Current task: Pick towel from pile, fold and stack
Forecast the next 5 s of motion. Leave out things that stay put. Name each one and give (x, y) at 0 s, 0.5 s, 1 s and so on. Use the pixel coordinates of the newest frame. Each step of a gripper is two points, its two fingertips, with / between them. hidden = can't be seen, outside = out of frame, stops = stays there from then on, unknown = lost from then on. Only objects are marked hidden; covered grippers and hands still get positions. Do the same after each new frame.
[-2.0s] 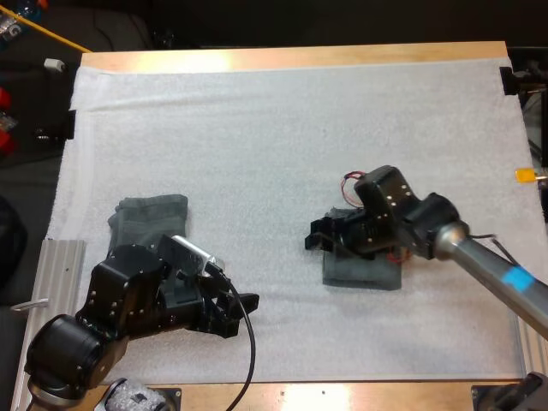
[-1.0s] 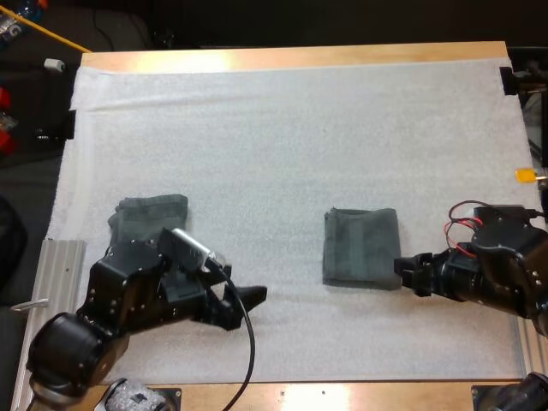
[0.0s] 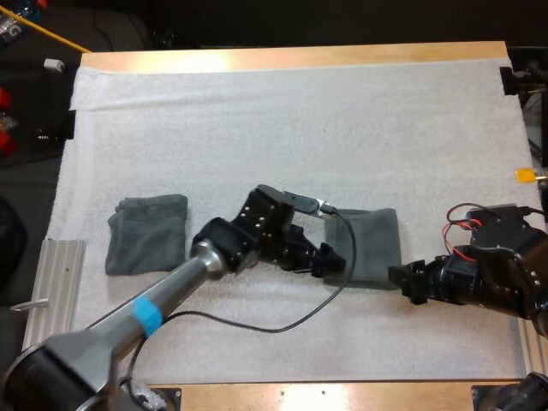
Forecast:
folded dark grey towel: (362, 248) (363, 248) (365, 247) (342, 240) (272, 219) (191, 215) (152, 224) (149, 230) (147, 234) stops
robot's left gripper: (323, 255)/(354, 258) (326, 270)/(357, 268) (349, 275)/(378, 271) (367, 262)/(370, 262) (285, 231)/(288, 232) (189, 216)/(193, 218) (156, 220)/(160, 221) (140, 233)/(143, 234) (105, 225)/(141, 235) (117, 225)/(154, 228) (124, 237)/(157, 230)

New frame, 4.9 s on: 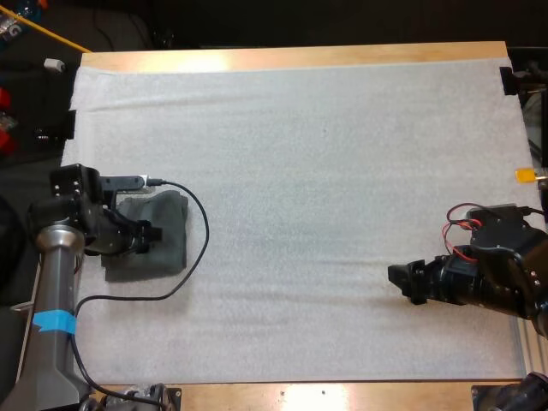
robot's left gripper: (121, 236)/(154, 228) (128, 240)/(161, 233) (134, 248)/(165, 240) (121, 207)/(153, 199) (145, 193)/(178, 190) (154, 206)/(185, 202) (139, 172)/(173, 168) (119, 177)/(158, 173) (112, 188)/(152, 184) (107, 196)/(148, 192) (97, 210)/(141, 208)
robot's right gripper: (392, 274)/(433, 251) (365, 260)/(399, 235) (364, 257)/(397, 232) (364, 256)/(397, 231) (364, 255)/(398, 231) (365, 254)/(399, 230) (366, 251)/(401, 228) (385, 229)/(429, 206) (454, 184)/(505, 176) (522, 197)/outside (535, 245)/outside

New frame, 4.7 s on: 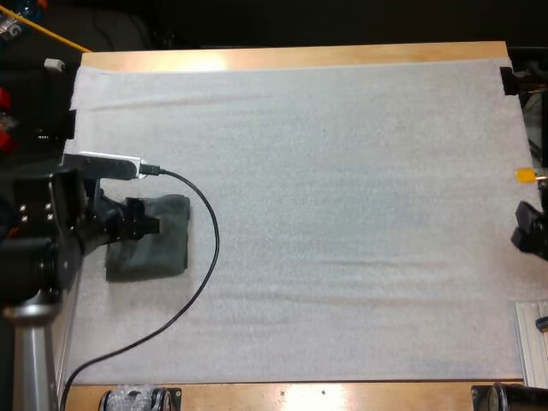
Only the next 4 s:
robot's left gripper: (100, 198)/(143, 195) (91, 235)/(136, 233) (83, 320)/(131, 322) (89, 366)/(136, 368) (94, 333)/(140, 336) (112, 300)/(154, 302) (118, 295)/(158, 297) (118, 295)/(158, 297) (127, 294)/(167, 300)
robot's right gripper: (525, 217)/outside (539, 268)/outside (523, 329)/outside (519, 353)/outside (515, 325)/outside (502, 295)/outside (499, 290)/outside (488, 294)/(545, 282) (481, 298)/(536, 282)

